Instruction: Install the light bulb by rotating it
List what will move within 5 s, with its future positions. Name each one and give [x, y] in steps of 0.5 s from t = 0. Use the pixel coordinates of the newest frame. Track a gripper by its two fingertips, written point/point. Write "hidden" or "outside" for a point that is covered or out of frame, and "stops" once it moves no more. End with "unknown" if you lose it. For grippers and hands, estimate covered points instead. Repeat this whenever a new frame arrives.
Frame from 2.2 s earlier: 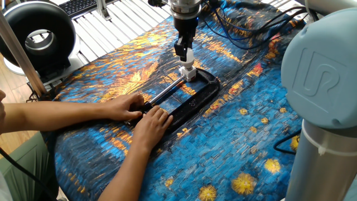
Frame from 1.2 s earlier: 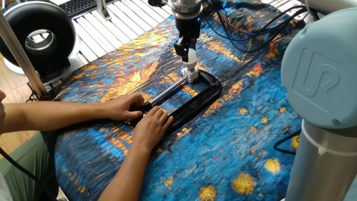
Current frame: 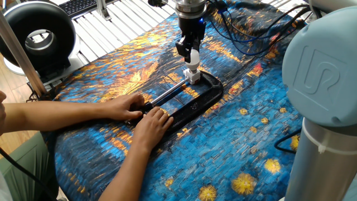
gripper: [192, 59]/[193, 58] [192, 59]/[194, 58] [193, 59]/[194, 58] [192, 60]/[193, 59] [191, 59]/[193, 58] [189, 60]/[192, 59] [188, 61]/[197, 56] [187, 62]/[201, 52] [190, 62]/[200, 50] [191, 62]/[193, 47] [191, 62]/[189, 47]

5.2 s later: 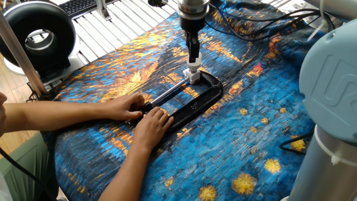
gripper: [192, 62]/[189, 47] [194, 63]/[190, 48] [196, 64]/[191, 49] [194, 64]/[190, 51] [194, 65]/[190, 52] [193, 65]/[190, 54] [191, 66]/[189, 56] [189, 65]/[189, 57] [186, 63]/[188, 56] [185, 62]/[188, 55] [186, 63]/[193, 52]

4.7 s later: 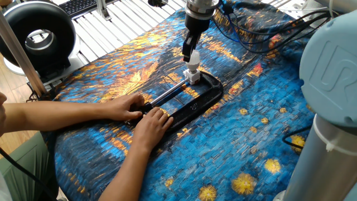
gripper: [185, 62]/[190, 54] [187, 63]/[194, 51] [191, 64]/[196, 52] [193, 65]/[191, 50] [192, 65]/[186, 49] [194, 65]/[186, 50] [196, 67]/[188, 53] [198, 68]/[191, 55] [197, 67]/[192, 56] [194, 65]/[190, 57] [192, 62]/[189, 56]

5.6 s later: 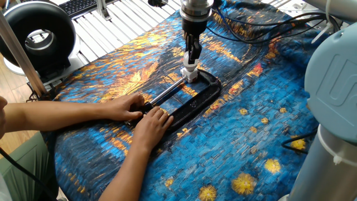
gripper: [189, 60]/[188, 55] [188, 55]/[188, 52] [187, 55]/[187, 52] [187, 54]/[188, 51] [184, 50]/[185, 48] [183, 58]/[190, 46] [186, 59]/[193, 47] [187, 58]/[191, 46] [187, 61]/[186, 47] [189, 60]/[185, 47] [191, 60]/[186, 46]

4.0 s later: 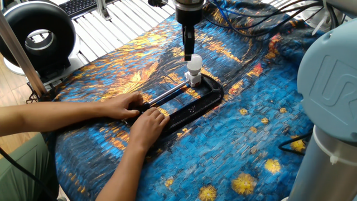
gripper: [187, 60]/[186, 47] [189, 61]/[185, 47] [191, 60]/[186, 46] [193, 60]/[187, 46] [197, 60]/[190, 46] [199, 63]/[191, 49] [198, 64]/[188, 49] [198, 65]/[188, 51] [200, 67]/[189, 53] [199, 69]/[188, 55] [199, 70]/[189, 57]

